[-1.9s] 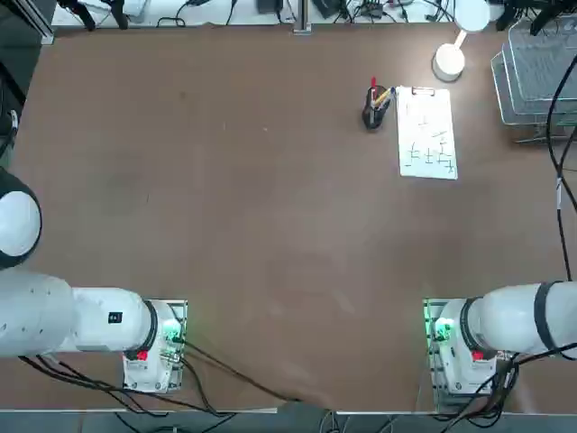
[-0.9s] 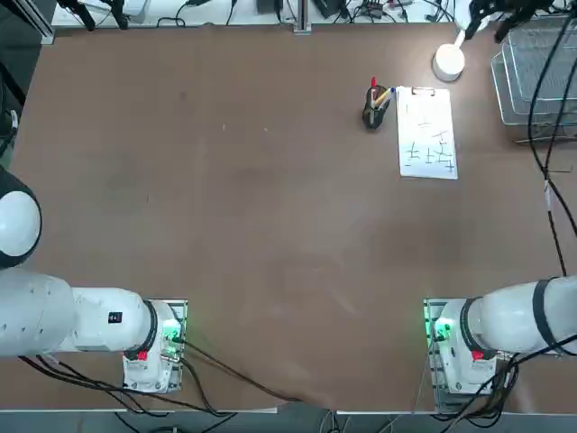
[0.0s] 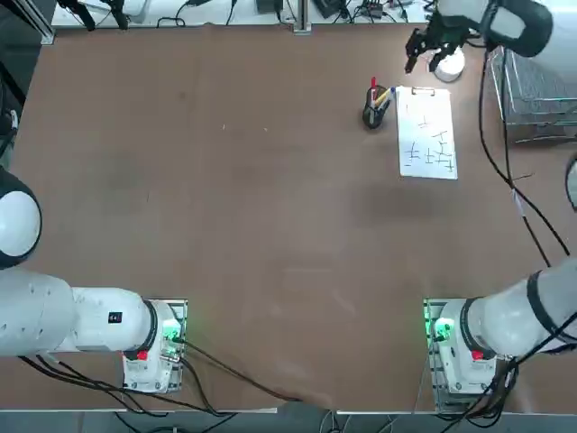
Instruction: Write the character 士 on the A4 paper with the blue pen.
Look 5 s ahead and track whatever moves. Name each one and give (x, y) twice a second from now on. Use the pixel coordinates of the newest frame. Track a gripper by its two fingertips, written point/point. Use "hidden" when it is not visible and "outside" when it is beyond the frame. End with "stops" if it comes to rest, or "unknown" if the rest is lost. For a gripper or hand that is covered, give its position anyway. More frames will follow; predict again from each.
right gripper: (408, 71)/(432, 70) (397, 82)/(419, 81) (389, 88)/(408, 86) (386, 92)/(403, 92) (383, 96)/(399, 96) (382, 98)/(397, 98) stops

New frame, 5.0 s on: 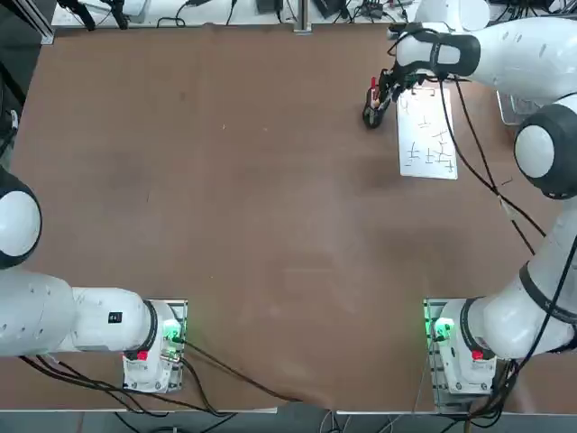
blue pen: (384, 102) (384, 102) (384, 102) (384, 102) (384, 102) (384, 102) (384, 102) (383, 101) (383, 98) (385, 90) (396, 75)
right gripper: (381, 99)/(393, 100) (381, 98)/(393, 98) (382, 98)/(392, 98) (382, 99)/(392, 99) (382, 99)/(391, 100) (383, 99)/(390, 101) (383, 99)/(389, 101) (384, 98)/(389, 100) (384, 95)/(389, 97) (385, 86)/(391, 89) (395, 71)/(402, 73)

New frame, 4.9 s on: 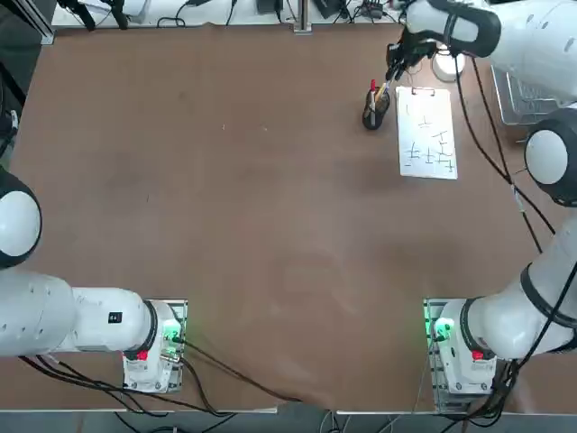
blue pen: (389, 81) (415, 55) (437, 69) (453, 87) (452, 116) (453, 133) (457, 141) (456, 147) (454, 155) stops
right gripper: (389, 78)/(396, 79) (414, 51)/(422, 52) (436, 64)/(445, 66) (453, 81)/(461, 83) (451, 110)/(460, 112) (451, 128)/(460, 130) (455, 136)/(464, 138) (454, 144)/(463, 146) (452, 152)/(461, 153) stops

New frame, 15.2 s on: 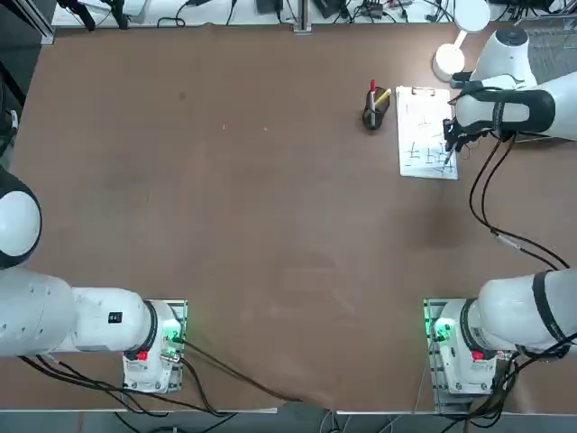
blue pen: (450, 154) (449, 153) (448, 152) (448, 152) (446, 151) (443, 149) (439, 148) (436, 146) (442, 144) (451, 142) (454, 141)
right gripper: (448, 150)/(457, 152) (447, 148)/(456, 150) (446, 148)/(456, 150) (446, 148)/(455, 150) (444, 147)/(453, 148) (441, 145)/(450, 147) (437, 143)/(446, 145) (434, 141)/(443, 143) (440, 140)/(449, 141) (448, 138)/(457, 139) (451, 138)/(460, 137)

